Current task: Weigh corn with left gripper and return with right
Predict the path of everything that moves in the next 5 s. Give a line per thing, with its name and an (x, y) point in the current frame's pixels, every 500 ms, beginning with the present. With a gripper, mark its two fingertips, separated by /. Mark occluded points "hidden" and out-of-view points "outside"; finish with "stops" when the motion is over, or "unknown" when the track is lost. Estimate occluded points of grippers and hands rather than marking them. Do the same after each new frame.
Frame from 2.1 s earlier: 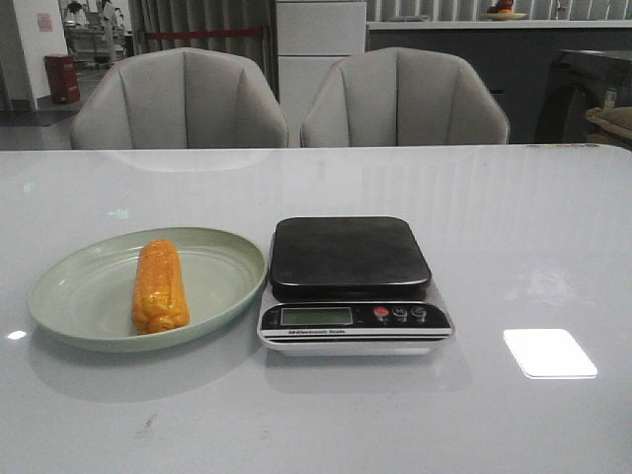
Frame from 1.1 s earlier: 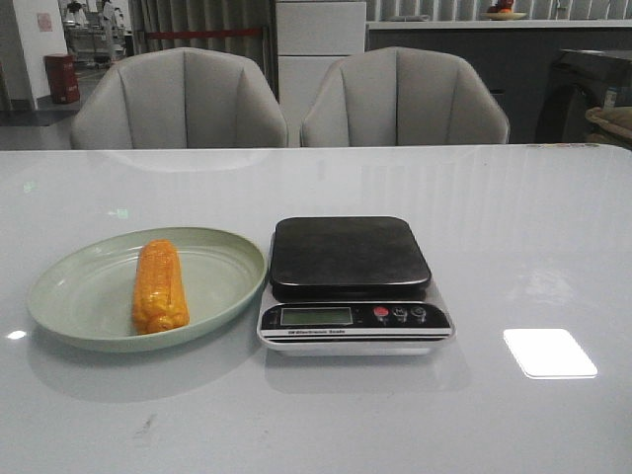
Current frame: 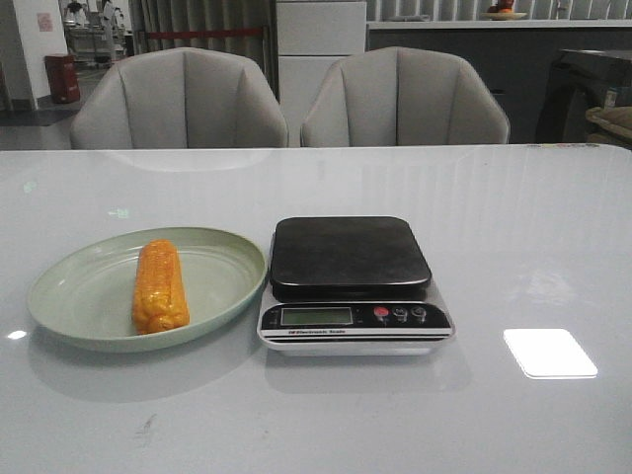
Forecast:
orange corn cob: (160, 286) (160, 286) (161, 286) (177, 283) (252, 230) (330, 234) (349, 239) stops
robot's left gripper: outside outside/(40, 193) (135, 276)/(205, 270) (171, 331)/(220, 326) (240, 272)/(272, 269) (338, 264)/(372, 260) (344, 256)/(407, 247) (285, 161)/(352, 155) (95, 112)/(162, 116) outside outside

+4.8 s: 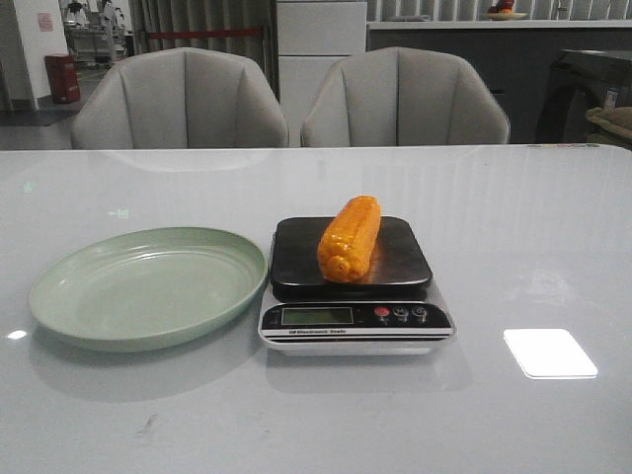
orange corn cob: (350, 239) (350, 239) (350, 239) (350, 239) (350, 239) (350, 239) (332, 229) (283, 200) (175, 257) (146, 284) (143, 287)
robot's right gripper: outside outside outside outside (468, 136)/(558, 156) (335, 179)/(411, 197) (302, 255)/(373, 266) (253, 232)/(308, 239) (125, 287)/(186, 295) (142, 259)/(217, 271) (318, 153)/(386, 153)

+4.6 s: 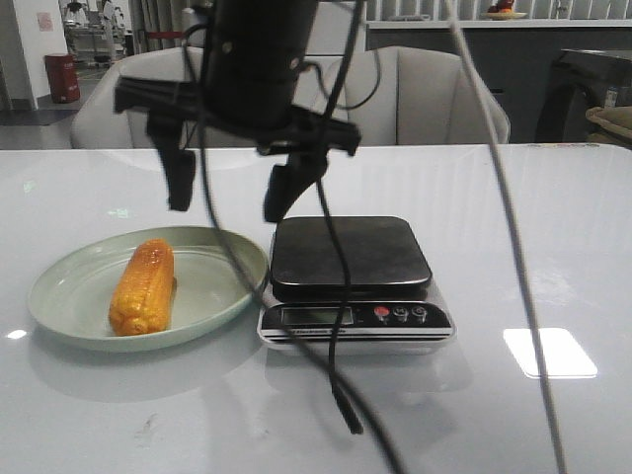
robot's right gripper: (185, 220)/(259, 232) (362, 144)/(428, 140) (506, 75)/(583, 65) outside outside outside stops

